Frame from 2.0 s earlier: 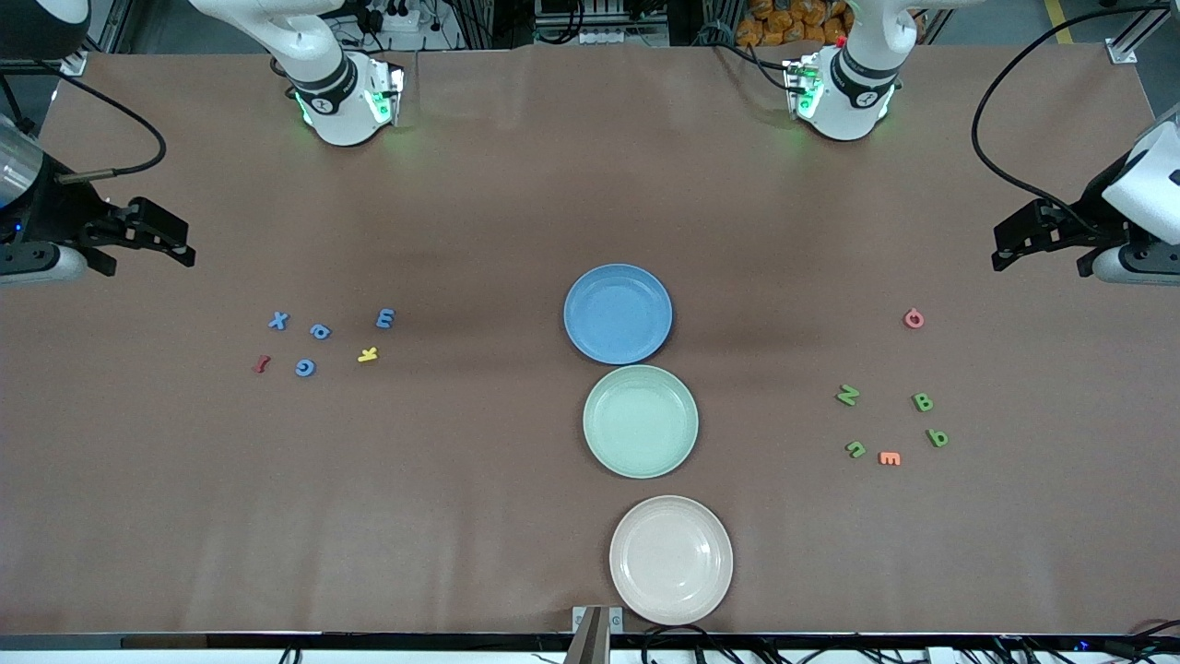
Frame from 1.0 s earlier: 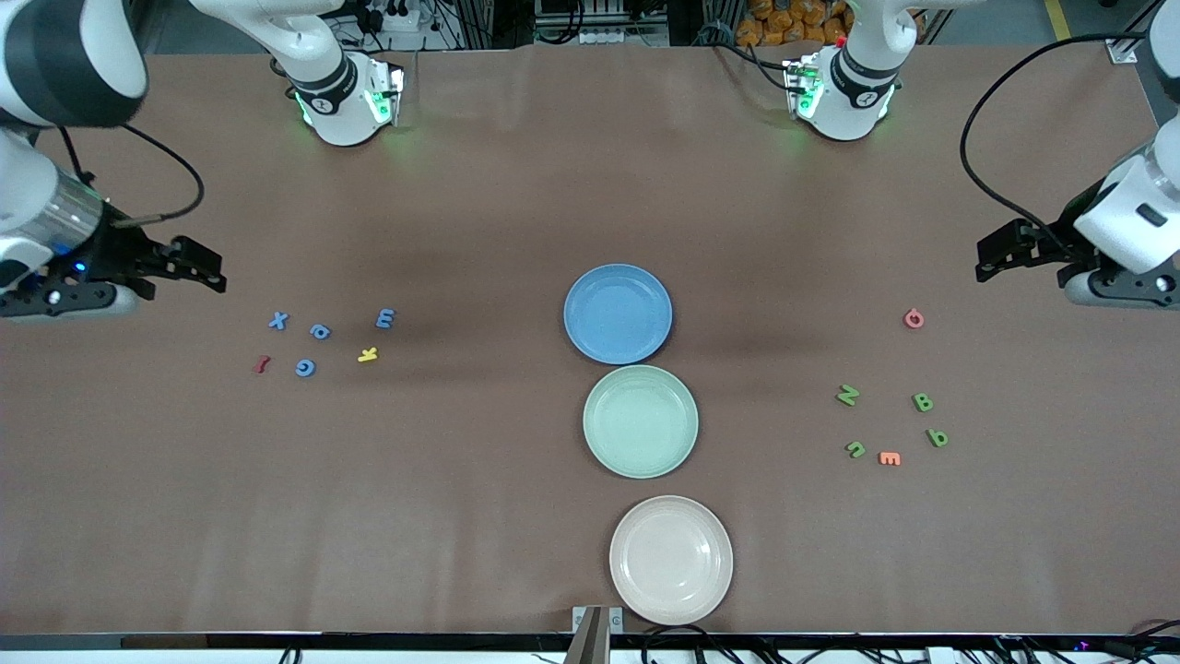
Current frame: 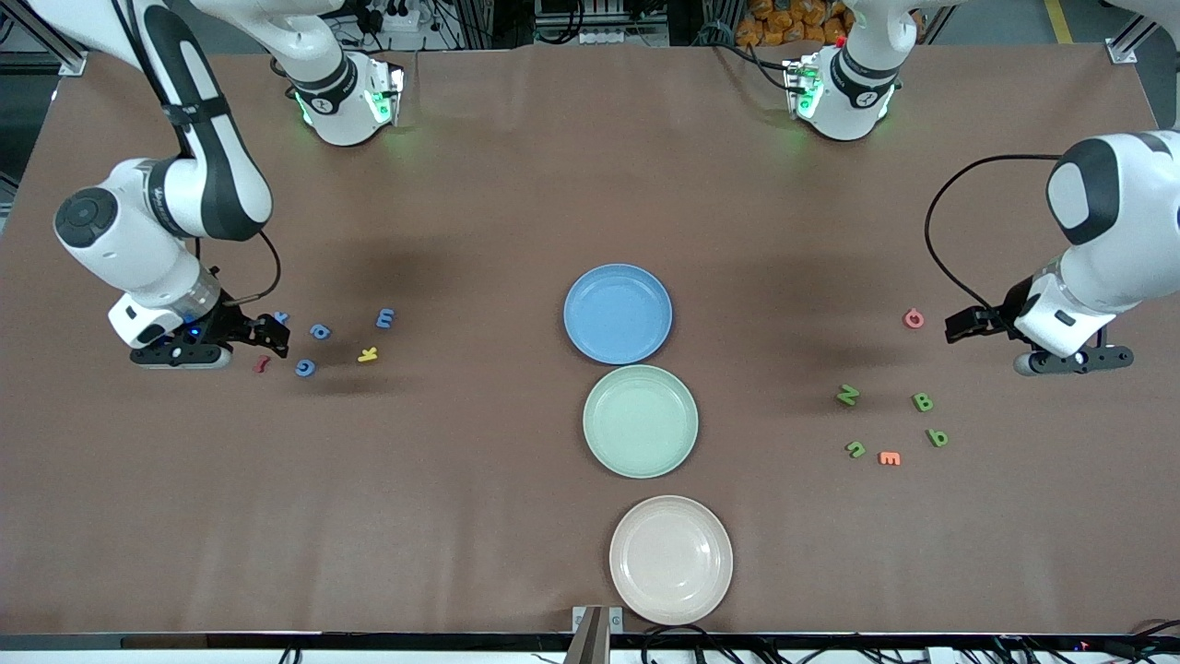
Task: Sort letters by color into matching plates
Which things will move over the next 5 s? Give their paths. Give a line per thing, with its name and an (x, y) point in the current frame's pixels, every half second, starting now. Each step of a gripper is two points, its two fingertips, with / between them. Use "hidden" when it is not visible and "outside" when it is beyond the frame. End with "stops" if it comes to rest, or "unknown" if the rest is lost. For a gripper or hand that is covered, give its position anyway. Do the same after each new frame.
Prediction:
robot's left gripper: (950, 339)/(1006, 334) (948, 372)/(1001, 362) (940, 408)/(987, 388) (939, 433)/(981, 410) (932, 448)/(969, 421) (921, 447)/(958, 421) (928, 447)/(953, 431) (933, 445)/(944, 438) (920, 448)/(932, 441) (892, 446)/(905, 439) (835, 434)/(848, 427)
robot's right gripper: (231, 353)/(282, 353) (250, 366)/(297, 366) (263, 366)/(305, 366) (277, 366)/(315, 365) (286, 369)/(316, 368) (293, 373)/(310, 373) (295, 374)/(312, 373) (315, 367)/(333, 366) (356, 359)/(373, 359) (420, 344)/(437, 346) (484, 317)/(501, 321)

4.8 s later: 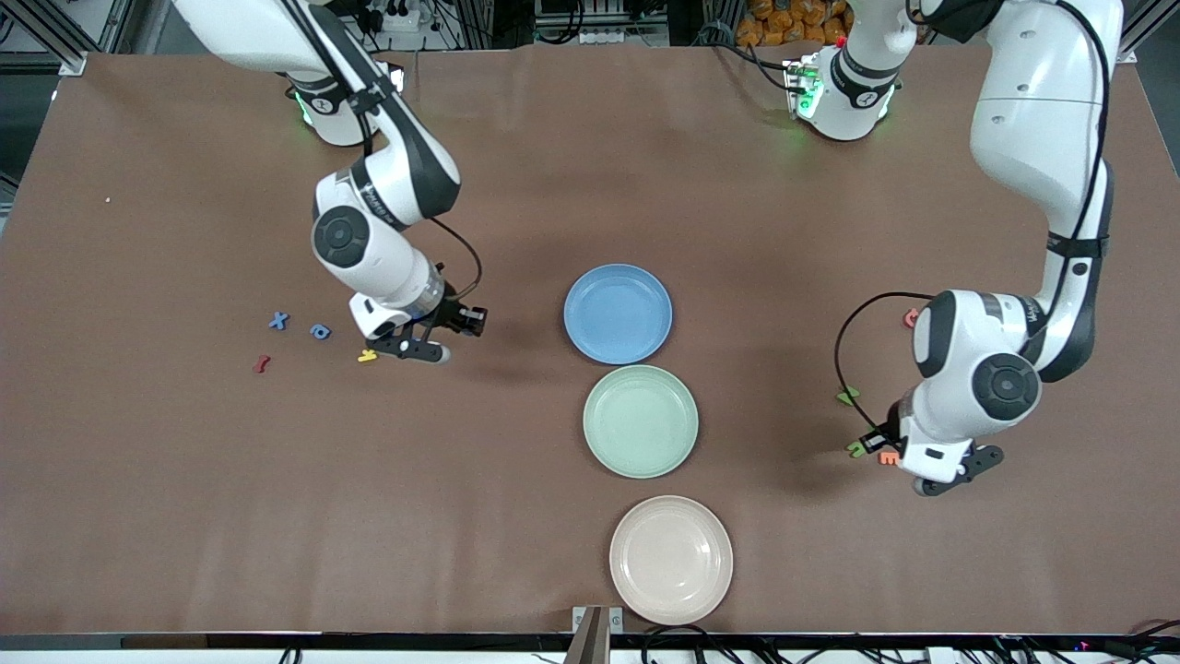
robot's left gripper: (873, 440)/(886, 433) (783, 423)/(796, 416) (722, 405)/(735, 397) (676, 401)/(688, 393) (660, 415)/(688, 396) (705, 444)/(745, 417) (777, 455)/(820, 430) (832, 459)/(873, 432) (833, 452)/(874, 428) stops
robot's right gripper: (460, 329)/(477, 332) (516, 305)/(533, 309) (564, 289)/(581, 294) (586, 290)/(602, 296) (586, 291)/(606, 299) (573, 291)/(616, 307) (500, 291)/(546, 305) (400, 279)/(446, 288) (350, 290)/(393, 298) (342, 304)/(382, 310) (362, 313)/(397, 316)

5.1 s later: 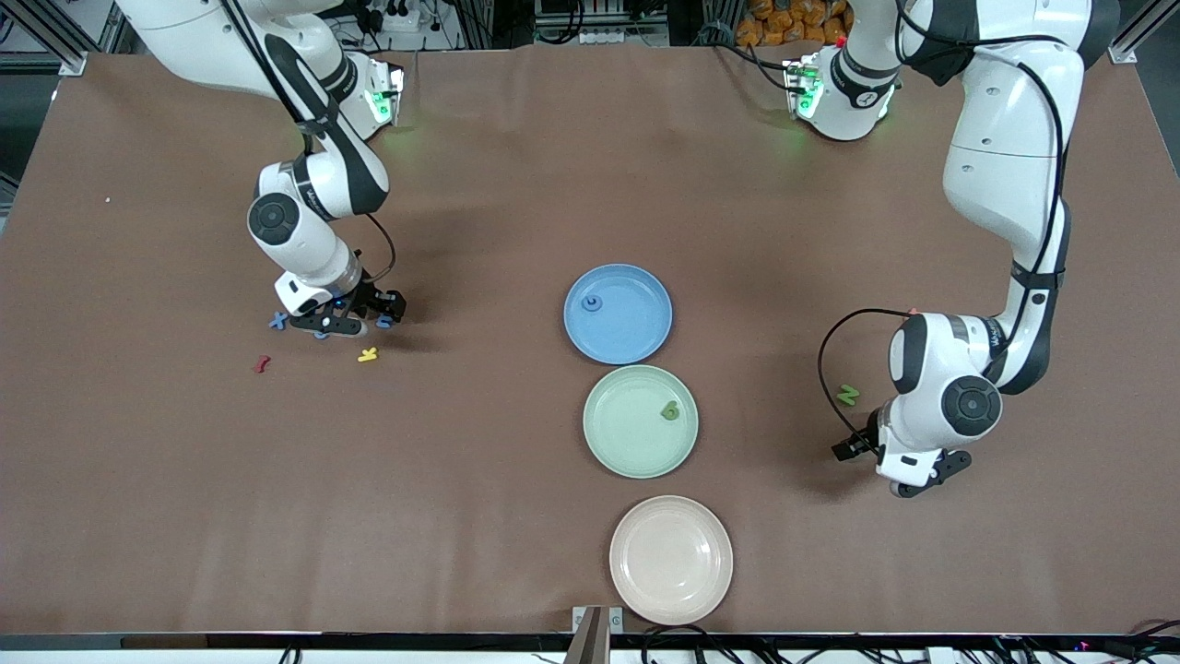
blue letter E: (385, 319) (385, 319) (382, 321) (377, 324) (387, 319) (426, 312) (490, 304) (556, 294) (611, 293) (627, 300) (633, 309)
green letter u: hidden hidden hidden hidden (855, 452) hidden hidden hidden hidden hidden (662, 402)
robot's left gripper: (842, 449)/(883, 426) (846, 452)/(887, 429) (842, 457)/(881, 434) (840, 458)/(878, 435) (847, 457)/(861, 447) (846, 456)/(857, 448) (828, 454)/(840, 447) (763, 435)/(774, 426) (690, 403)/(701, 394) (671, 402)/(683, 393) (650, 422)/(666, 406)
robot's right gripper: (364, 314)/(397, 318) (368, 315)/(393, 318) (377, 320)/(390, 321) (373, 322)/(386, 324) (378, 317)/(391, 318) (416, 310)/(429, 313) (483, 297)/(496, 301) (551, 291)/(563, 296) (607, 285)/(619, 291) (612, 290)/(637, 306) (594, 290)/(633, 314)

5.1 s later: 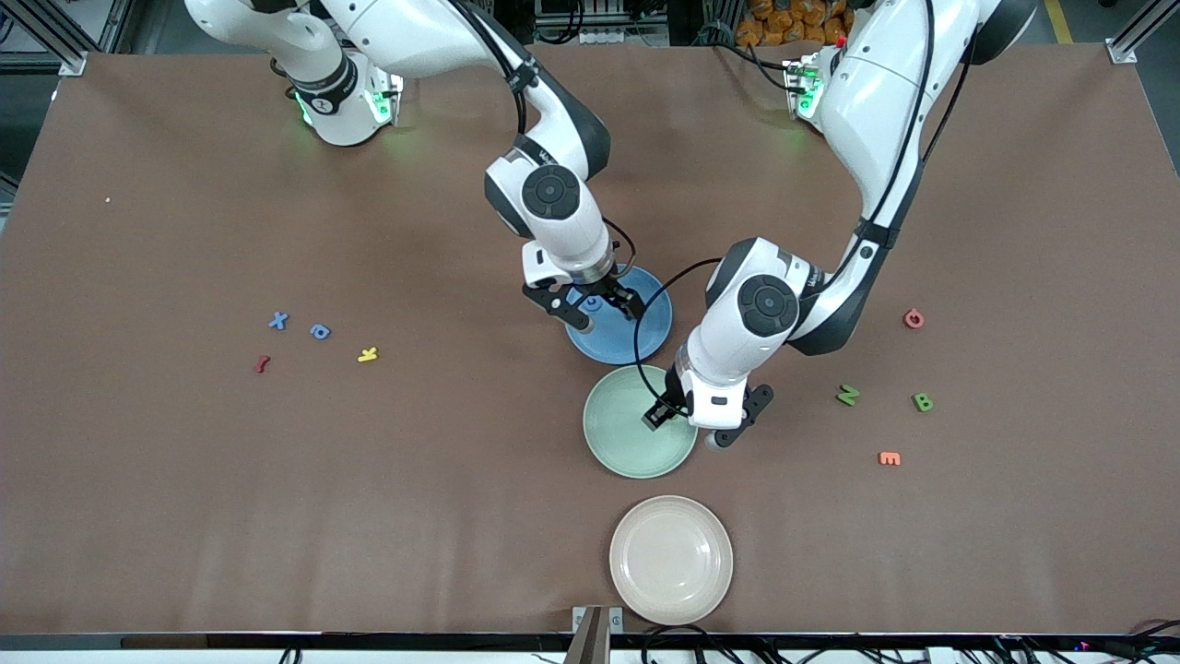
robot's left gripper: (650, 424)/(669, 406) (672, 432)/(712, 404) (738, 432)/(778, 403) (780, 433)/(811, 395) (805, 428)/(831, 389) (823, 409)/(843, 370) (834, 409)/(854, 370) (841, 414)/(861, 375) (831, 420)/(851, 381) (833, 421)/(853, 382) (838, 415)/(846, 397)
robot's right gripper: (589, 290)/(629, 314) (522, 295)/(566, 315) (407, 289)/(455, 301) (326, 308)/(377, 311) (278, 332)/(327, 314) (280, 347)/(321, 319) (305, 347)/(336, 318) (308, 343)/(332, 316) (310, 342)/(329, 320) (317, 338)/(325, 328) (302, 334)/(311, 323)

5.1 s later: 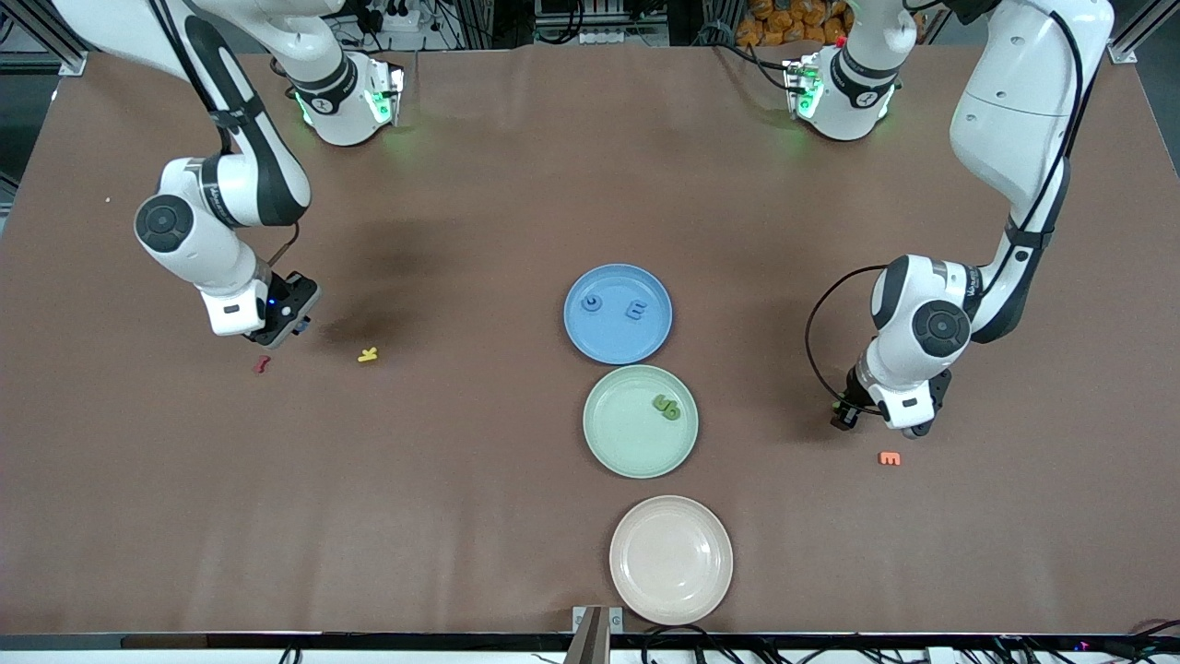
small blue looped letter: (301, 326) (331, 321) (358, 315) hidden hidden hidden hidden hidden hidden (601, 291) (601, 291)
robot's left gripper: (838, 414)/(846, 397) (834, 419)/(841, 404) (811, 422)/(819, 408) (740, 417)/(750, 405) (685, 411)/(697, 399) (656, 411)/(668, 400) (656, 428)/(686, 403) (704, 434)/(742, 403) (803, 442)/(843, 411) (849, 433)/(895, 409) (894, 419)/(941, 399)
robot's right gripper: (295, 331)/(304, 320) (325, 325)/(334, 315) (353, 320)/(364, 310) (419, 305)/(431, 298) (482, 299)/(495, 295) (528, 289)/(541, 287) (569, 280)/(582, 280) (596, 284)/(609, 285) (570, 285)/(611, 289) (505, 284)/(554, 298) (396, 289)/(449, 297)

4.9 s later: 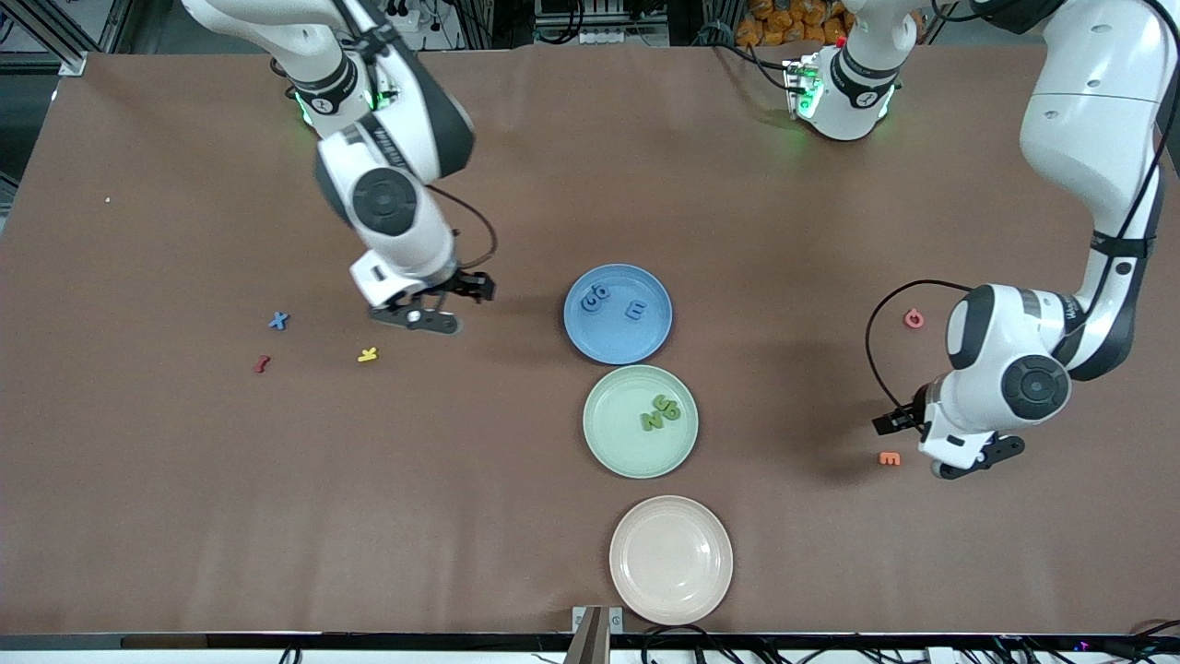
robot's left gripper: (884, 423)/(931, 404) (904, 409)/(948, 389) (894, 402)/(937, 383) (901, 404)/(941, 384) (904, 405)/(944, 386) (907, 408)/(941, 392) (920, 408)/(932, 402) (914, 419)/(926, 413) (889, 436)/(900, 428) (832, 437)/(842, 428) (751, 428)/(761, 418)
robot's right gripper: (426, 288)/(478, 297) (344, 290)/(397, 294) (295, 298)/(349, 300) (266, 308)/(318, 309) (242, 310)/(292, 315) (235, 318)/(279, 326) (237, 319)/(277, 329) (251, 319)/(287, 329) (257, 320)/(290, 331) stops

